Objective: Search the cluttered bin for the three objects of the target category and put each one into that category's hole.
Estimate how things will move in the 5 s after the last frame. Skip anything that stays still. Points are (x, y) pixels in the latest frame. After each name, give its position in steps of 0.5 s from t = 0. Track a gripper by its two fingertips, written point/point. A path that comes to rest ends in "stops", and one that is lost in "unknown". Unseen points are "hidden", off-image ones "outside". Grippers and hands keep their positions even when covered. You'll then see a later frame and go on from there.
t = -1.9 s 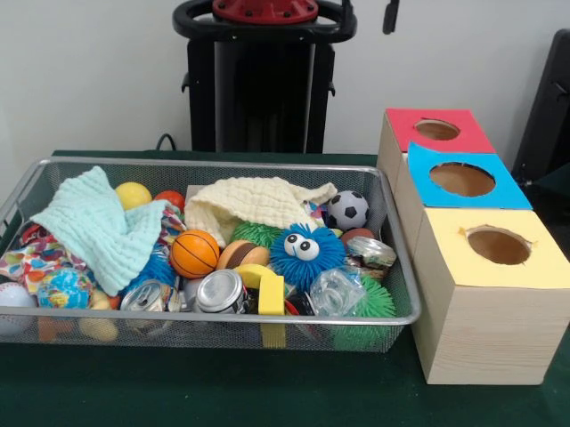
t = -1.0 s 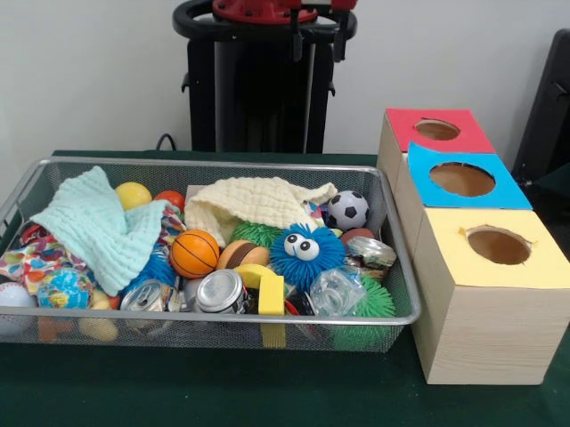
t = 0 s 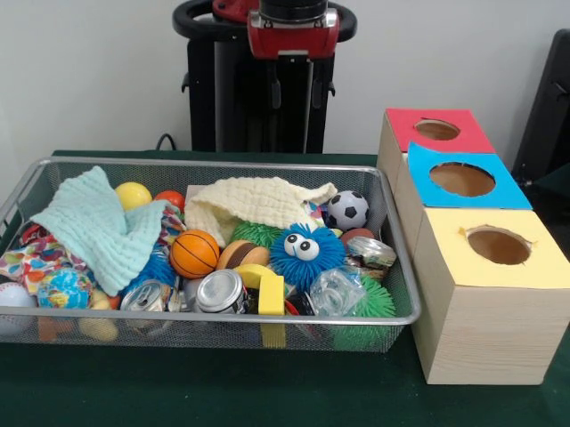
gripper: (309, 104)/(278, 105) (305, 125)/(274, 127) (301, 143)/(270, 147) (291, 160)/(260, 164) (296, 164)/(265, 169) (309, 167)/(277, 172) (298, 178)/(267, 183) (263, 180)/(232, 184) (258, 182)/(228, 186) (265, 187)/(236, 191) (270, 191)/(242, 196)

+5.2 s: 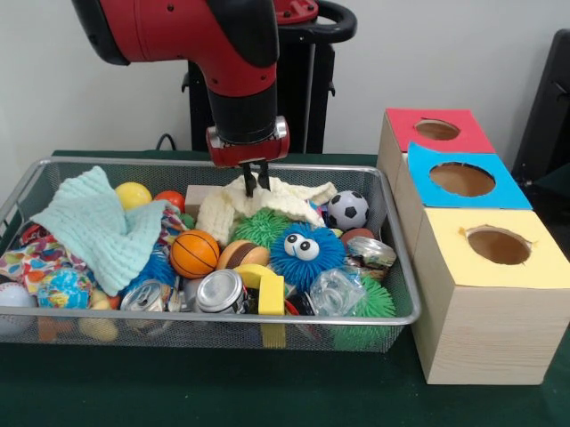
cream cloth: (258, 204) (257, 202) (243, 192) (231, 158) (238, 114) (250, 98) (273, 115) (298, 130) (312, 160) (307, 209) (307, 209)
gripper: (267, 192)/(246, 196) (255, 194)/(255, 194) (242, 178)/(242, 178) (229, 140)/(229, 140) (236, 72)/(236, 72) (248, 46)/(248, 46) (263, 74)/(263, 74) (292, 91)/(292, 91) (319, 97)/(307, 99) (332, 98)/(300, 102) (316, 99)/(284, 102)

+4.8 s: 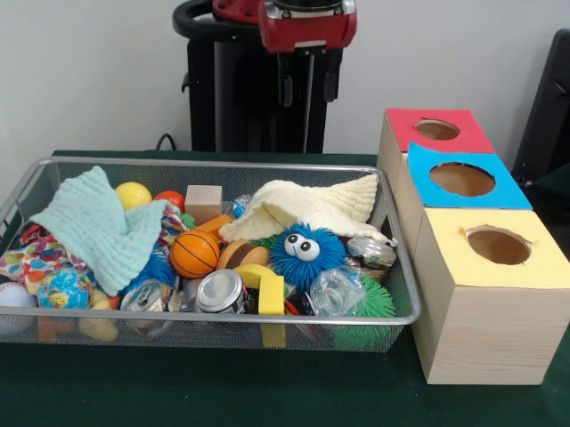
gripper: (322, 99)/(290, 103) (279, 105)/(246, 107) (264, 122)/(230, 125) (261, 136)/(227, 140) (254, 143)/(219, 147) (215, 151)/(181, 155) (181, 165)/(146, 169) (167, 168)/(132, 173) (159, 169)/(123, 175) (128, 171)/(90, 179) (107, 180)/(68, 187)

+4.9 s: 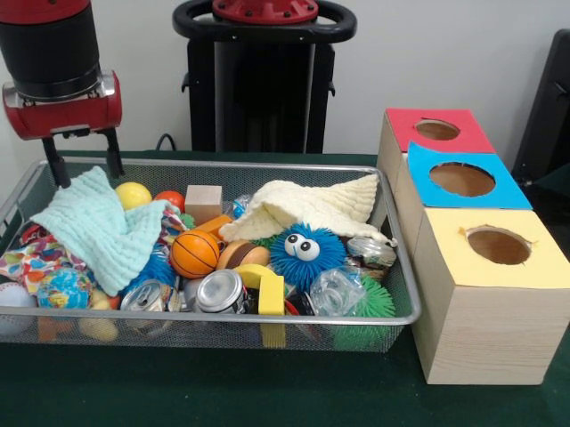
gripper: (107, 180)/(68, 187) (106, 197)/(68, 204) (109, 214)/(72, 221) (125, 233)/(90, 242) (133, 238)/(99, 247) (115, 243)/(112, 244) (109, 244)/(109, 244) (110, 234)/(75, 243) (117, 238)/(83, 247) (132, 251)/(112, 257) (126, 257)/(126, 257)

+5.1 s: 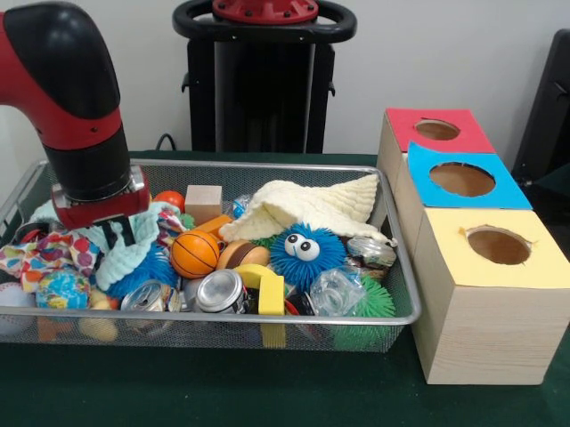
mint green cloth: (108, 234) (98, 213) (96, 199) (108, 191) (131, 184) (154, 173) (162, 153) (159, 114) (168, 90) (189, 87) (209, 84)
blue spiky ball: (140, 273) (129, 269) (125, 267) (128, 265) (135, 258) (146, 246) (178, 224) (166, 189) (167, 174) (194, 171) (215, 165)
gripper: (124, 257)/(124, 257) (101, 229)/(101, 229) (77, 184)/(77, 184) (117, 164)/(117, 164) (154, 150)/(154, 150) (158, 135)/(158, 135) (154, 100)/(154, 100) (153, 61)/(153, 61) (155, 38)/(155, 38) (177, 34)/(177, 34) (202, 32)/(202, 32)

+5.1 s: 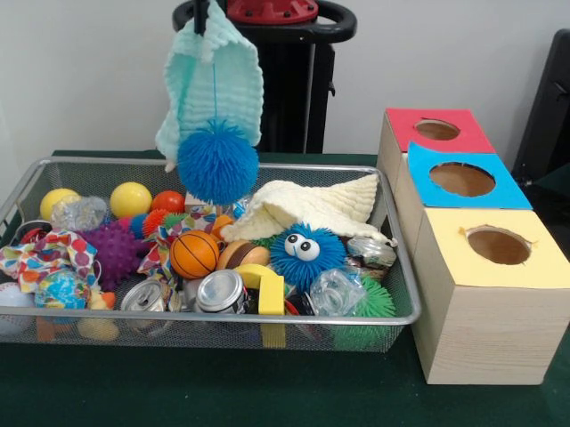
mint green cloth: (213, 84) (223, 78) (232, 70) (249, 71) (258, 78) (263, 86) (266, 83) (273, 77) (285, 93) (276, 172) (274, 174)
blue spiky ball: (218, 164) (225, 158) (234, 148) (253, 148) (261, 154) (264, 162) (268, 160) (276, 154) (292, 156) (288, 185) (277, 189)
gripper: (207, 32)/(207, 32) (215, 24)/(215, 24) (228, 13)/(228, 13) (247, 15)/(247, 15) (257, 24)/(257, 24) (260, 37)/(260, 37) (268, 38)/(268, 38) (275, 27)/(275, 27) (292, 23)/(292, 23) (314, 22)/(283, 26) (309, 28)/(276, 32)

